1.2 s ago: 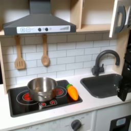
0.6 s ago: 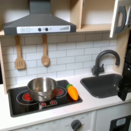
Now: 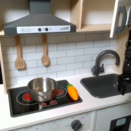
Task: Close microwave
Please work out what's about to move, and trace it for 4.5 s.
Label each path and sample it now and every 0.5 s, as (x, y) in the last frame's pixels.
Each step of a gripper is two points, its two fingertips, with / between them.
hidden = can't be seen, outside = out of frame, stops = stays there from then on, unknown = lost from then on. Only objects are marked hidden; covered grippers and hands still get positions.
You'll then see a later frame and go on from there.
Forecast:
white microwave door: (122, 16) (122, 16) (122, 16) (122, 16) (120, 16) (118, 15) (114, 15) (112, 14) (110, 14) (109, 13)
gripper: (123, 94)/outside (128, 87)/outside (128, 79)/outside (127, 73)/outside (120, 69)/outside (114, 65)/(125, 61) (108, 62)/(118, 58) (103, 59)/(113, 55) (98, 58)/(107, 54) (94, 56)/(103, 52)

